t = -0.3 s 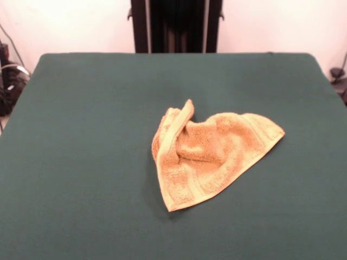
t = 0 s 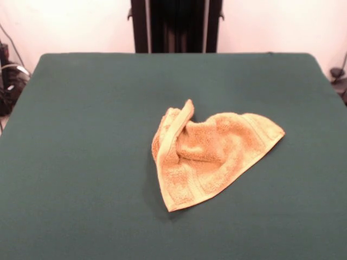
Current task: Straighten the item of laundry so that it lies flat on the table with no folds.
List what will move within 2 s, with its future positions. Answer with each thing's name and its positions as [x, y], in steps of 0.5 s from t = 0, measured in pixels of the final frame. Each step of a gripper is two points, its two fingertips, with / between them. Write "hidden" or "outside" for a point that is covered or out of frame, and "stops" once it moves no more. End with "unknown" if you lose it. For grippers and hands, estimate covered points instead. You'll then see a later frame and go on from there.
gripper: outside outside outside outside [296, 1]/[294, 5]

